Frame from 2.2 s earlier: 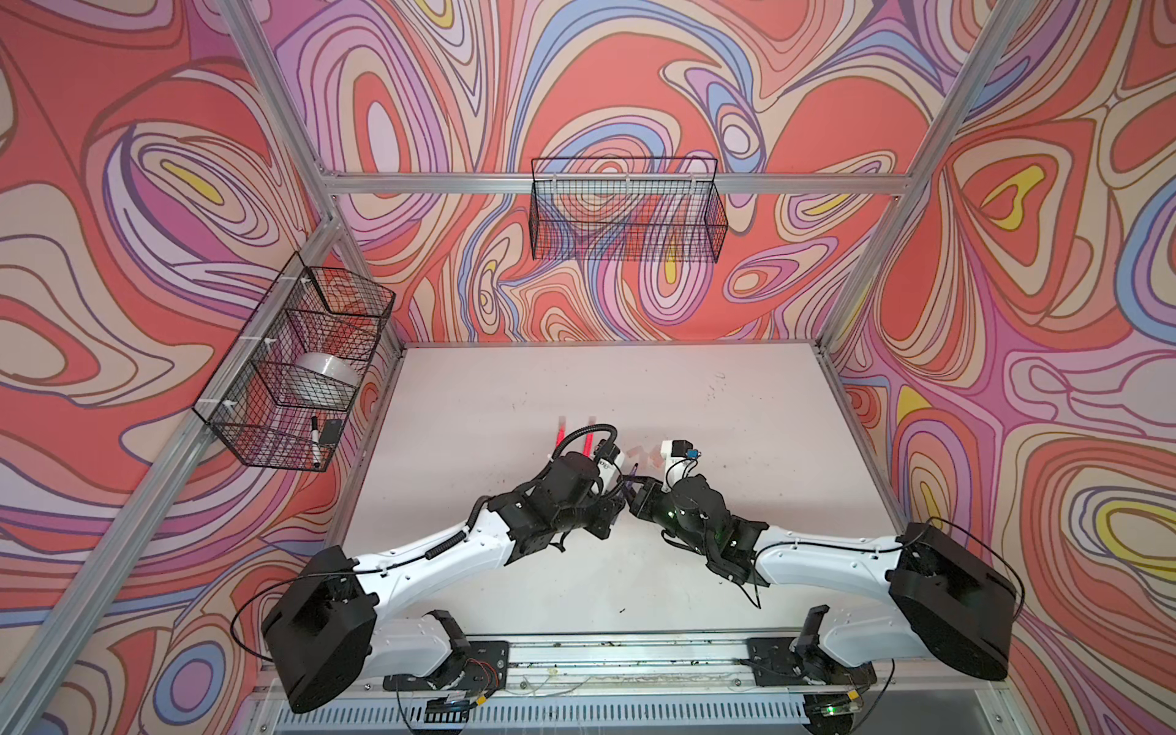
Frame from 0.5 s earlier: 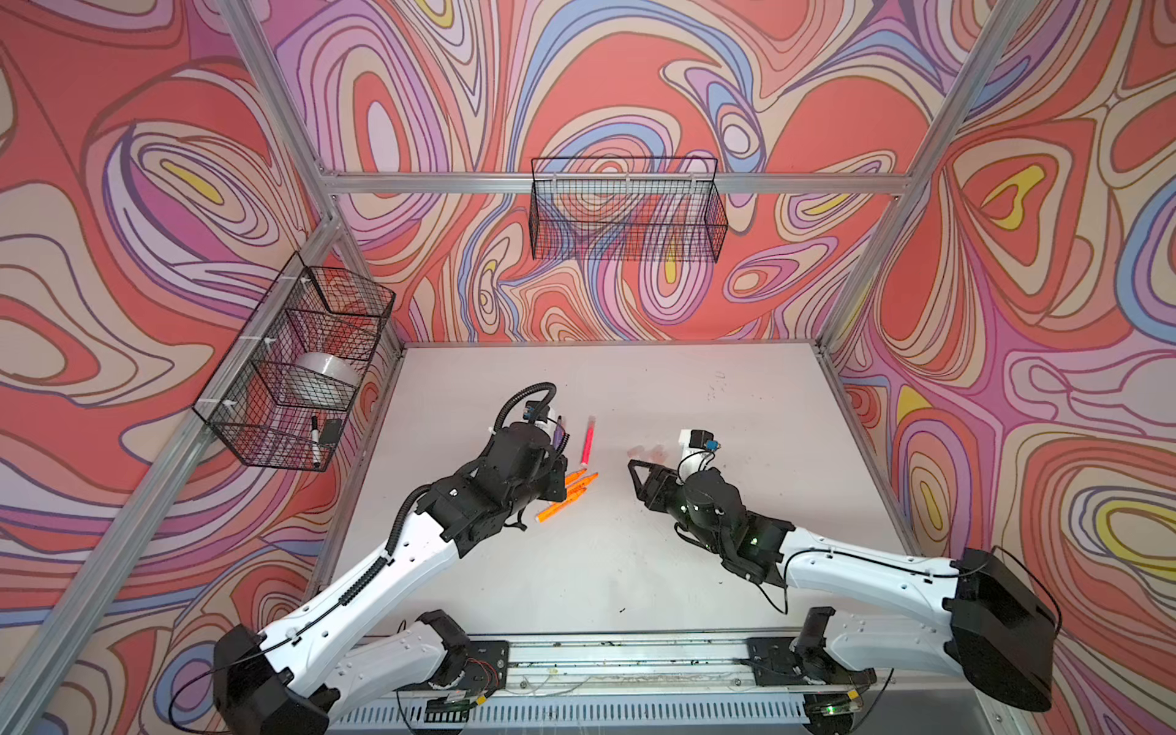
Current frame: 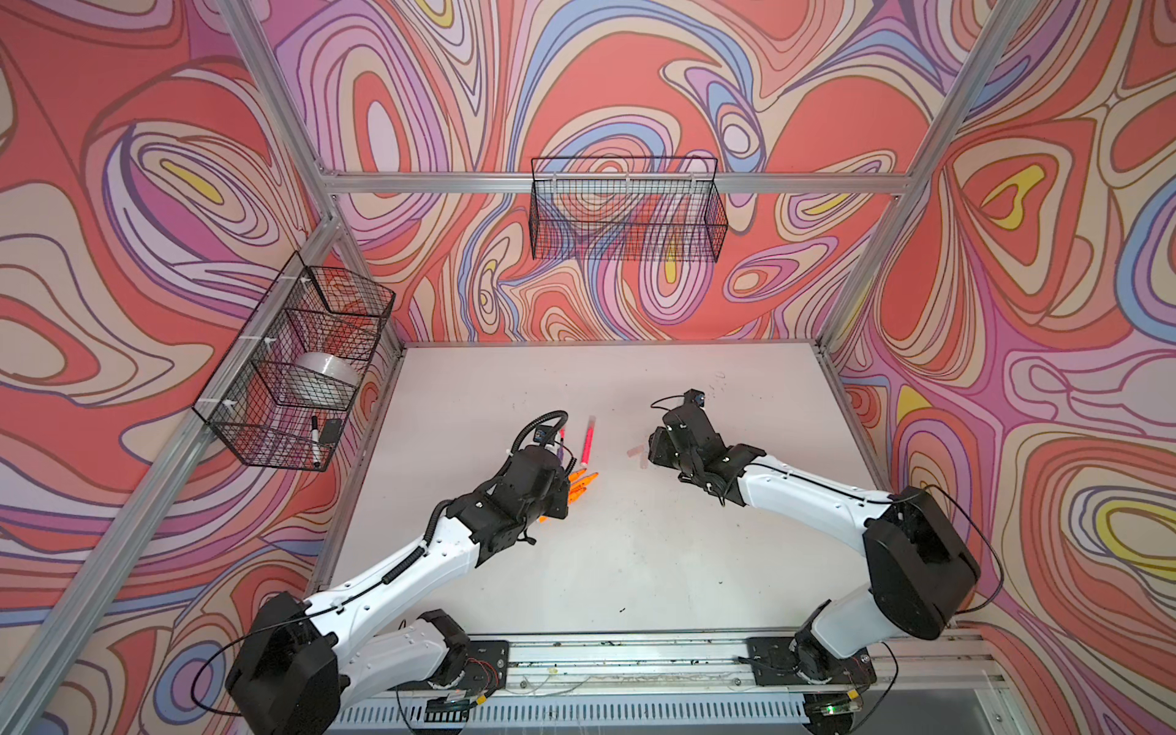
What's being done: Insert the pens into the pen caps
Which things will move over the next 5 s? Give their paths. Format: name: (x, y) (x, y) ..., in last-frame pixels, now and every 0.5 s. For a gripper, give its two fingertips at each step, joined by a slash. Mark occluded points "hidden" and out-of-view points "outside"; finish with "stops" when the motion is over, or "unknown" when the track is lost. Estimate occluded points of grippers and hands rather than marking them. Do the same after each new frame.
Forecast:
purple pen: (564, 452) (574, 457) (578, 461) (579, 461) (579, 461) (579, 461) (579, 461) (579, 461) (581, 467) (585, 474) (616, 501)
robot's left gripper: (557, 479)/(563, 480) (571, 476)/(576, 477) (577, 478)/(582, 479) (579, 479)/(584, 481) (579, 479)/(584, 481) (580, 480)/(585, 481) (581, 480)/(586, 481) (581, 479)/(586, 481) (581, 479)/(586, 481) (583, 481)/(588, 482) (617, 524)/(622, 527)
robot's right gripper: (650, 438)/(671, 444) (641, 430)/(657, 431) (639, 453)/(649, 454) (640, 454)/(648, 455) (640, 454)/(648, 455) (639, 454)/(647, 454) (638, 456)/(645, 456) (638, 459)/(646, 459) (640, 461)/(644, 461) (649, 463)/(653, 463) (667, 439)/(670, 440)

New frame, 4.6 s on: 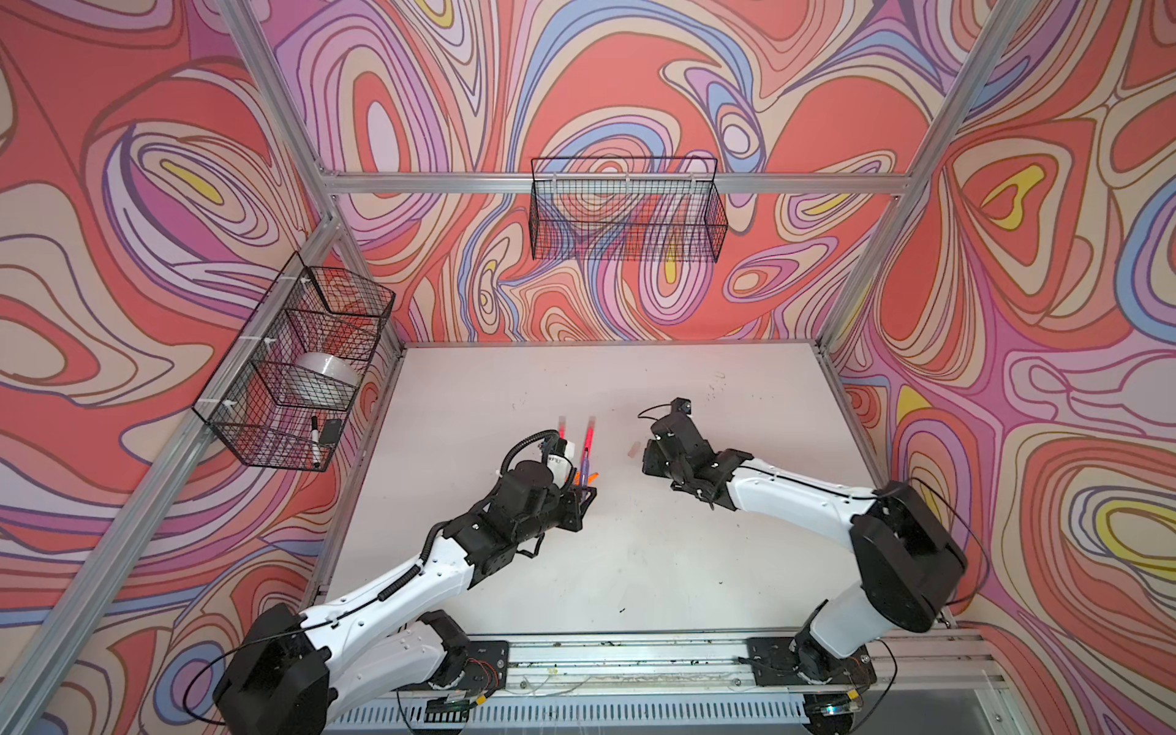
purple pen: (586, 476) (621, 503) (630, 500) (638, 481) (638, 478) (638, 478) (639, 474) (635, 471) (633, 465) (630, 459) (634, 478)
robot's left gripper: (590, 492)/(595, 493) (624, 524)/(628, 527) (630, 522)/(635, 526) (639, 502)/(644, 505) (640, 499)/(644, 502) (638, 497)/(643, 500) (642, 490)/(647, 493) (640, 488)/(645, 491) (637, 479)/(641, 481) (635, 474)/(640, 478) (636, 488)/(641, 493)
robot's right gripper: (651, 451)/(655, 451) (671, 438)/(675, 438) (659, 434)/(662, 435) (648, 441)/(650, 442) (646, 443)/(647, 443) (642, 446)/(644, 446) (643, 446)/(645, 446) (640, 448)/(642, 448) (631, 465)/(636, 463) (641, 464)/(655, 458) (647, 441)/(660, 438)

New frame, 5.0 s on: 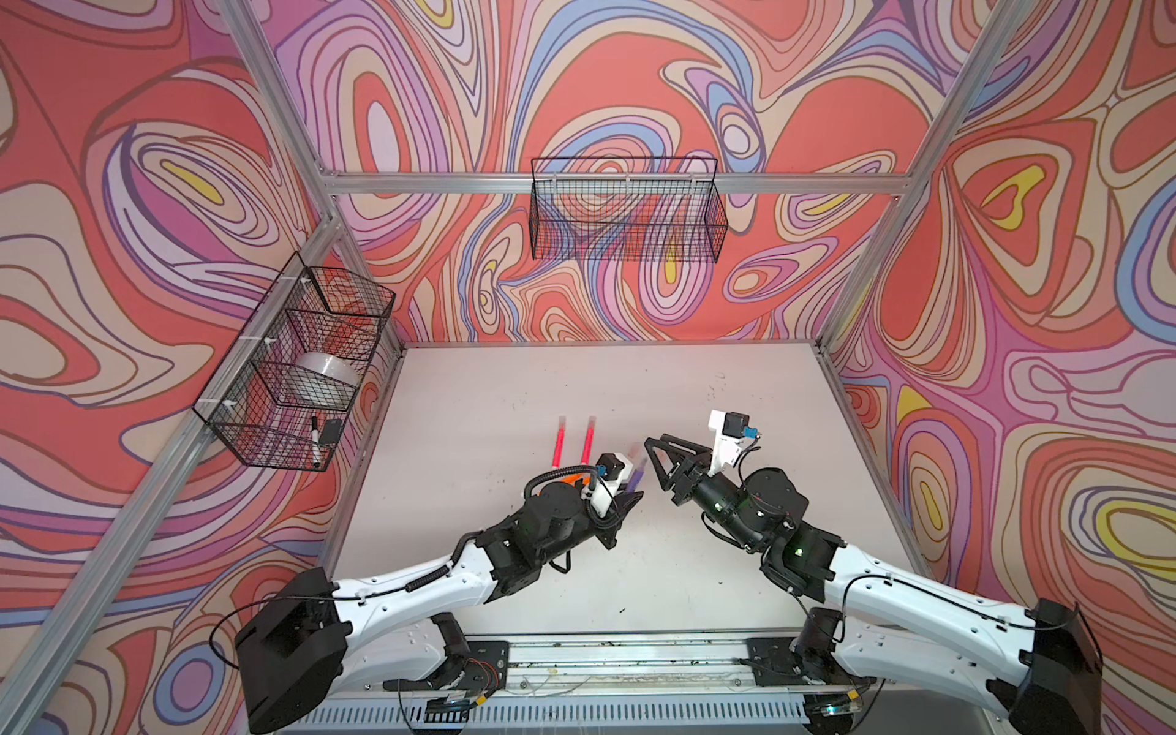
purple pen: (634, 478) (632, 478) (631, 478) (631, 472) (629, 470) (617, 470) (609, 470) (610, 464) (590, 430) hidden hidden
translucent pen cap: (641, 459) (639, 459) (637, 461) (637, 456) (635, 455) (621, 454) (613, 454) (614, 449) (594, 413) hidden hidden
robot's left gripper: (636, 488)/(641, 493) (636, 488)/(641, 493) (633, 487)/(638, 491) (631, 478)/(636, 482) (629, 480)/(634, 484) (618, 477)/(622, 481) (607, 476)/(612, 480) (615, 474)/(620, 478) (579, 441)/(584, 442) (543, 424)/(548, 424) (535, 438)/(540, 437)
robot's right gripper: (647, 441)/(660, 438) (634, 441)/(643, 439) (632, 440)/(635, 439) (636, 435)/(639, 435) (629, 432)/(632, 432) (617, 431)/(620, 432) (612, 437)/(616, 438) (617, 454)/(626, 456) (644, 470)/(668, 473) (669, 463)/(695, 470) (666, 464)/(691, 472)

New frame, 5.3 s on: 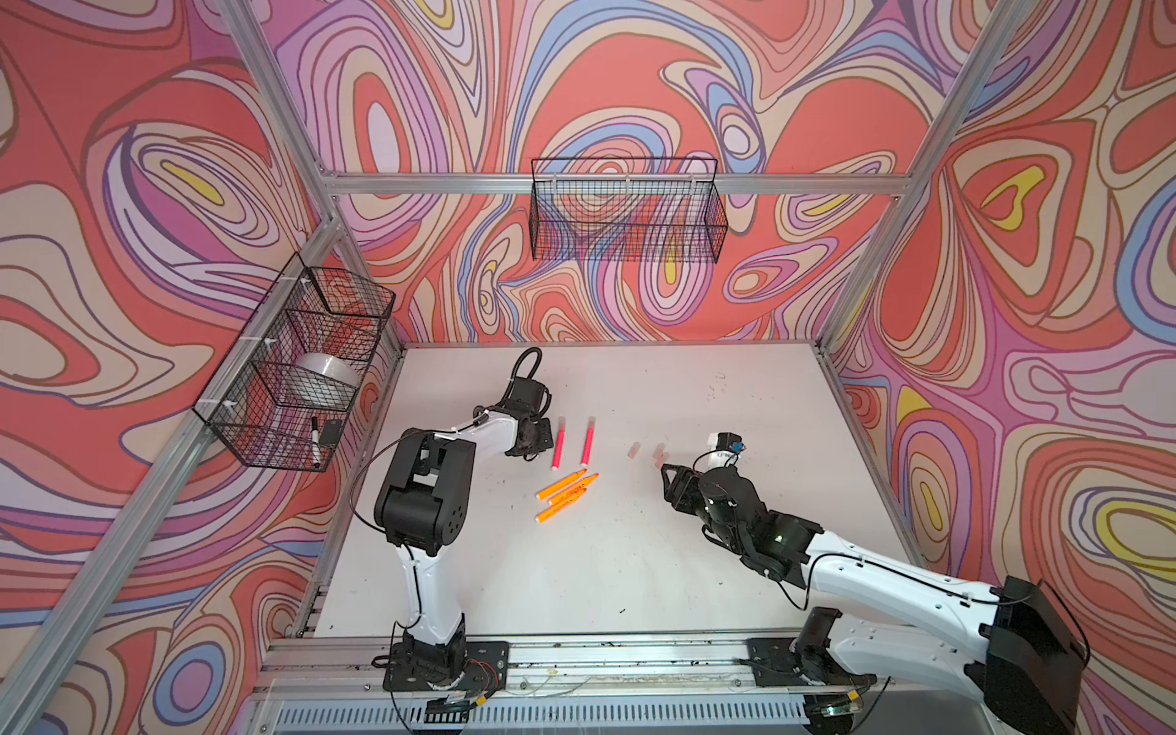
pink pen: (559, 441) (559, 441) (559, 441) (559, 441) (559, 441) (559, 441) (559, 441) (559, 441) (558, 443) (566, 444) (584, 441)
robot's left gripper: (534, 442)/(540, 441) (526, 443)/(546, 440) (545, 438)/(564, 438) (552, 444)/(568, 445) (554, 446)/(567, 447) (556, 445)/(566, 445) (557, 446)/(561, 446) (559, 446)/(562, 446) (554, 445)/(558, 445) (566, 443)/(570, 444) (584, 444)/(587, 446)
robot's right gripper: (664, 466)/(688, 474) (663, 465)/(687, 473) (653, 464)/(675, 470) (638, 461)/(662, 466) (593, 398)/(604, 401) (597, 399)/(609, 402) (602, 402)/(614, 405) (599, 402)/(610, 407) (584, 392)/(597, 398) (593, 403)/(607, 409) (596, 394)/(611, 400)

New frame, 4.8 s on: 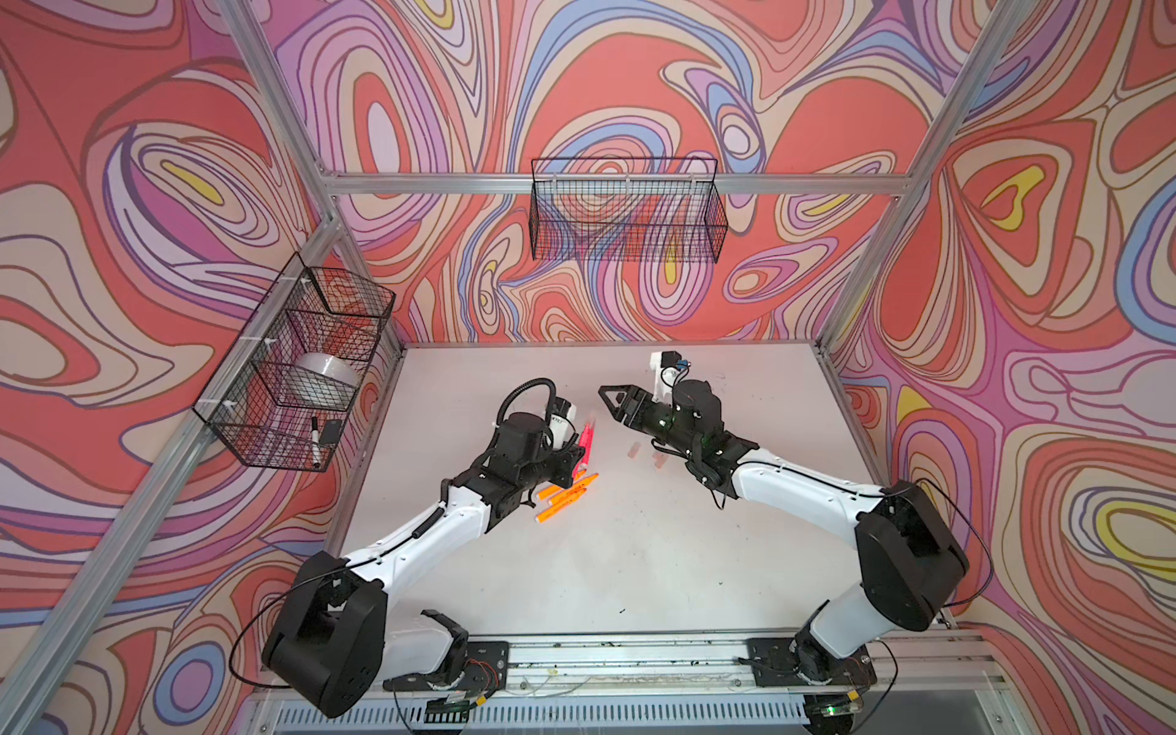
robot's right gripper: (601, 389)/(616, 395) (586, 402)/(599, 406) (585, 397)/(592, 398) (581, 405)/(587, 406) (583, 408)/(586, 409) (576, 422)/(586, 421) (580, 422)/(583, 421) (576, 423)/(580, 423) (573, 422)/(577, 422) (566, 419)/(580, 418) (583, 425)/(603, 424)

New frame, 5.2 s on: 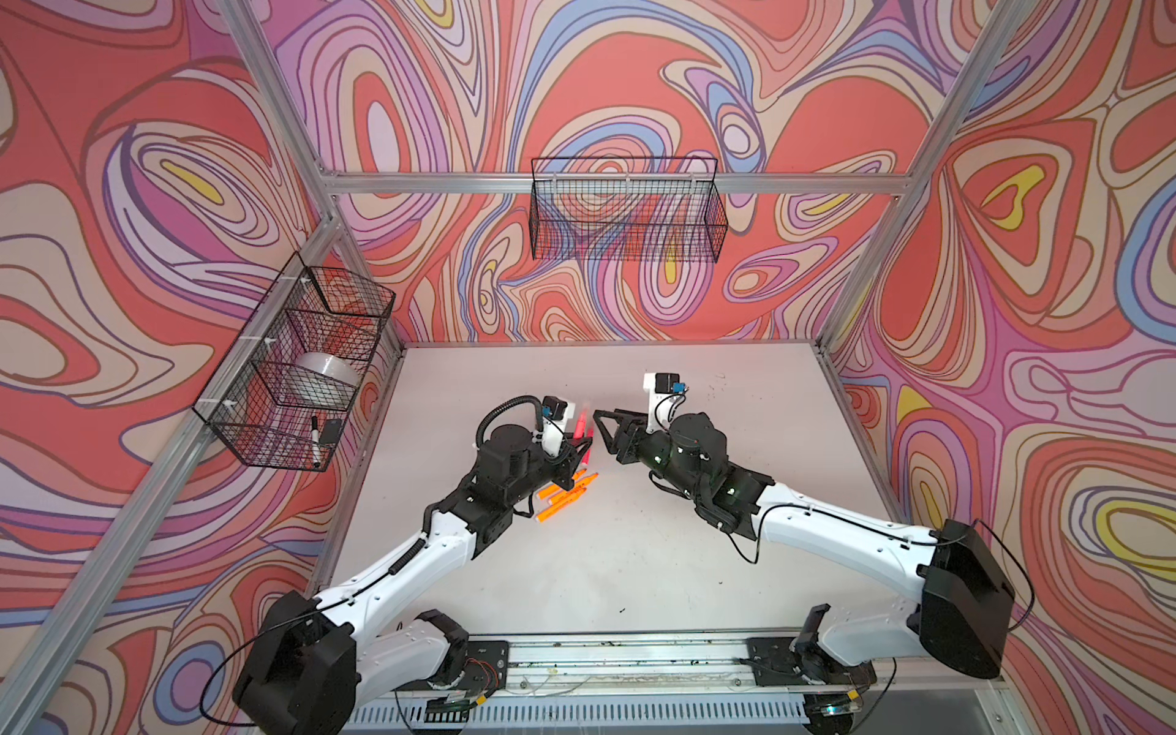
robot's left gripper: (586, 437)/(591, 440) (591, 446)/(595, 449) (590, 447)/(595, 450) (590, 452)/(594, 455) (590, 452)/(594, 455) (584, 450)/(588, 453) (581, 455)/(585, 459) (559, 439)/(565, 441) (557, 426)/(562, 426) (561, 442)/(566, 443) (554, 444)/(573, 445)
robot's right gripper: (596, 413)/(612, 413) (582, 393)/(596, 394) (580, 399)/(582, 399) (588, 409)/(590, 409) (585, 408)/(587, 409) (574, 405)/(576, 405) (579, 414)/(582, 415) (639, 406)/(658, 411) (679, 435)/(707, 443) stops

